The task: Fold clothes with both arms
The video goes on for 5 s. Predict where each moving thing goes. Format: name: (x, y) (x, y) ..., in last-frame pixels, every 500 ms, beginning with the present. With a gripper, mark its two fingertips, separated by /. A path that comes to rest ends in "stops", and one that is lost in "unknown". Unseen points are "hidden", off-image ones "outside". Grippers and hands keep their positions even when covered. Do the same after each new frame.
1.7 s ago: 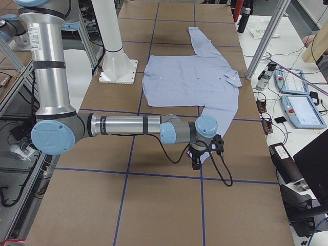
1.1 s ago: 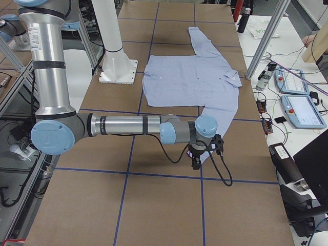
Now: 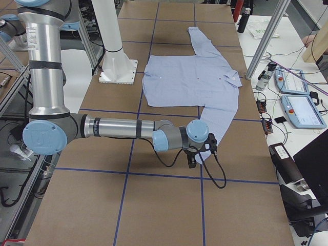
robot's right gripper: (187, 146)/(190, 163) (191, 144)/(192, 160) (197, 141)/(194, 155) (198, 143)/(191, 154) (196, 145)/(188, 156) (193, 148)/(186, 158) (193, 149)/(186, 159) (192, 151)/(187, 158) (191, 153)/(191, 154) (204, 132)/(203, 133) (214, 102)/(214, 103)

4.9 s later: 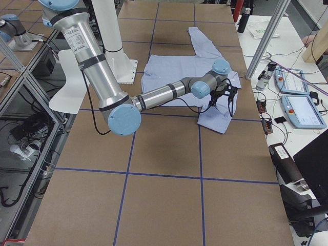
robot's left gripper: outside outside outside outside outside outside (193, 0)/(191, 3) (194, 8)/(193, 11) (194, 16)/(194, 19) (195, 21)/(195, 24) (195, 24)/(196, 26)
robot's right gripper: (214, 108)/(213, 108) (211, 86)/(210, 87) (209, 71)/(208, 72) (206, 66)/(206, 67) (206, 61)/(205, 65) (207, 57)/(205, 62) (212, 53)/(207, 63) (211, 65)/(205, 75) (211, 68)/(205, 79) (210, 71)/(204, 82) (210, 72)/(204, 82)

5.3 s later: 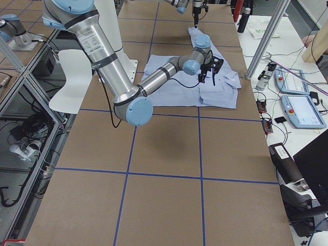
robot's left gripper: (195, 26)/(196, 29) (195, 28)/(195, 30) (195, 29)/(195, 31) (196, 30)/(196, 30) (202, 28)/(202, 28) (208, 37)/(208, 37) (212, 52)/(212, 52) (214, 61)/(215, 61) (213, 66)/(213, 66) (209, 69)/(212, 69) (207, 67)/(213, 67)
robot's right gripper: (210, 72)/(204, 83) (210, 72)/(204, 83) (210, 73)/(204, 84) (210, 73)/(204, 84) (209, 74)/(203, 84) (206, 81)/(202, 92) (207, 93)/(203, 104) (206, 98)/(202, 109) (204, 98)/(200, 110) (204, 98)/(200, 109) (201, 93)/(196, 105)

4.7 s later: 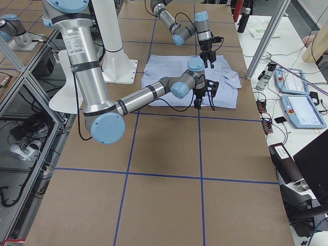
robot's left gripper: (208, 69)/(212, 69) (204, 63)/(210, 63) (197, 52)/(202, 51) (195, 48)/(199, 47) (195, 48)/(199, 47) (194, 48)/(199, 47) (194, 48)/(199, 47) (194, 48)/(199, 47) (189, 46)/(194, 44) (166, 49)/(171, 50) (155, 51)/(158, 54)
robot's right gripper: (204, 97)/(200, 109) (194, 88)/(189, 99) (176, 84)/(168, 93) (161, 92)/(153, 99) (155, 97)/(147, 103) (154, 99)/(146, 105) (153, 100)/(146, 106) (150, 103)/(148, 104) (148, 100)/(148, 100) (147, 97)/(147, 97) (147, 97)/(147, 97)

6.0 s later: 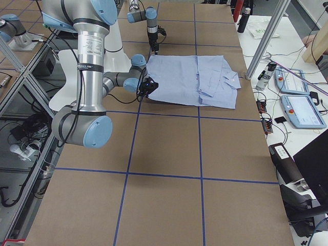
light blue shirt: (191, 81) (191, 81) (190, 81) (190, 81) (189, 80) (187, 79) (187, 79) (193, 81) (198, 81) (203, 81) (204, 81)
robot's left gripper: (154, 52)/(157, 55) (153, 53)/(156, 56) (152, 54)/(154, 57) (152, 56)/(153, 57) (151, 54)/(151, 54) (148, 49)/(148, 49) (148, 42)/(148, 42) (166, 42)/(166, 42) (187, 42)/(187, 42) (203, 40)/(203, 40) (211, 44)/(211, 44)
robot's right gripper: (148, 97)/(147, 97) (147, 97)/(147, 97) (147, 97)/(147, 97) (147, 97)/(147, 97) (147, 96)/(146, 96) (143, 93)/(143, 93) (145, 87)/(145, 88) (165, 84)/(165, 84) (188, 83)/(188, 83) (211, 85)/(211, 85) (222, 86)/(222, 86)

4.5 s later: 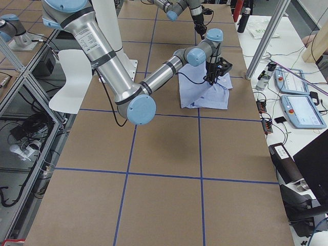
light blue shirt: (202, 81) (204, 81) (205, 81) (205, 82) (206, 82) (206, 83) (206, 83) (206, 83) (206, 83) (194, 85) (176, 88)
robot's left gripper: (202, 40)/(202, 40) (210, 44)/(210, 44) (214, 49)/(214, 49) (214, 50)/(217, 50) (214, 48)/(219, 49) stops
robot's right gripper: (210, 85)/(210, 85) (222, 85)/(221, 86) (225, 95)/(225, 95) (226, 98)/(224, 100) (228, 89)/(222, 96) (207, 93)/(200, 100) (189, 98)/(182, 105) (190, 100)/(184, 107) (190, 102)/(187, 105) (180, 97)/(180, 97) (151, 87)/(150, 87)

